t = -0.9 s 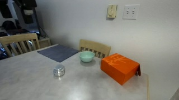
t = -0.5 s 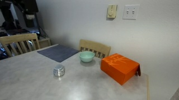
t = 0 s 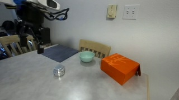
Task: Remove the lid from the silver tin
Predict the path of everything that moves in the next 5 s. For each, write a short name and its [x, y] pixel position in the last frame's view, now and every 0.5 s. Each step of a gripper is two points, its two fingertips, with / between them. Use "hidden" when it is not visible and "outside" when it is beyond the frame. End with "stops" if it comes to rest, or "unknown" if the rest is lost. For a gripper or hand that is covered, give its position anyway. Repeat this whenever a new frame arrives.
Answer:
gripper: [41, 53]/[25, 47] [44, 59]/[29, 53] [40, 65]/[24, 59] [47, 70]/[29, 67] [55, 66]/[41, 62] [58, 65]/[44, 62] [67, 62]/[56, 61] [63, 68]/[53, 66] [60, 68]/[50, 67] [61, 68]/[52, 67] [61, 68]/[53, 67]

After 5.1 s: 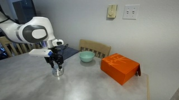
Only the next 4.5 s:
silver tin lid: [57, 67] [57, 66] [56, 65] [52, 66] [49, 67] [47, 69] [47, 69] stops
gripper: [60, 68]/[53, 67] [60, 68]/[54, 67] [60, 65]/[53, 65] [58, 61]/[51, 61] [53, 65]/[46, 65] [51, 69]/[44, 70] [51, 70]/[44, 70] [52, 69]/[44, 70] [53, 68]/[42, 69] [54, 63]/[43, 64]

